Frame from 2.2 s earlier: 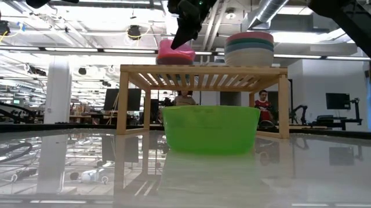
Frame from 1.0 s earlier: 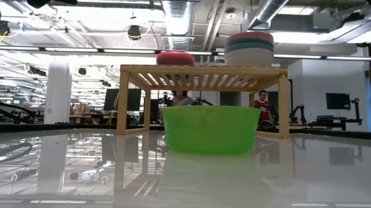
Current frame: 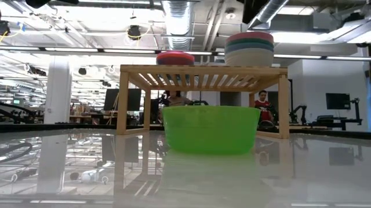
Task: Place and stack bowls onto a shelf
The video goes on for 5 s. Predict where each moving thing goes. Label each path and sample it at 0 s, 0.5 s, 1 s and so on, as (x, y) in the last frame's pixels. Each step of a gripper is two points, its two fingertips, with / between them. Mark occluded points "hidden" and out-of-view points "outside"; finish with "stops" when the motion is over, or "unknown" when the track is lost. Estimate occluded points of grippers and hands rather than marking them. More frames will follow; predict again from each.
green translucent bowl: (210, 129) (210, 129) (210, 129) (211, 126) (216, 93) (193, 4) (186, 25) (178, 45) (177, 53) (180, 55) (179, 59)
robot's left gripper: (80, 1)/outside (81, 2)/outside (79, 6)/outside (79, 6)/outside (80, 6)/outside (80, 6)/outside (81, 9)/outside stops
robot's right gripper: (252, 16)/(243, 29) (254, 42)/(237, 52) (272, 106)/(241, 109) (250, 143)/(236, 141) (243, 109)/(242, 109) outside outside (171, 53)/(171, 53) (175, 56)/(175, 56) (174, 48)/(174, 49) (182, 16)/(184, 18)

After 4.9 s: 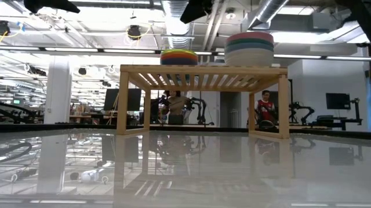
robot's left gripper: (81, 10)/outside outside outside outside (76, 11)/outside (80, 21)/outside (82, 35)/(67, 6) (71, 35)/(48, 4) (44, 1)/outside (14, 8)/outside (40, 18)/outside
robot's right gripper: (181, 21)/(184, 24) outside outside outside outside outside (304, 28)/(297, 36) (307, 46)/(300, 54) stops

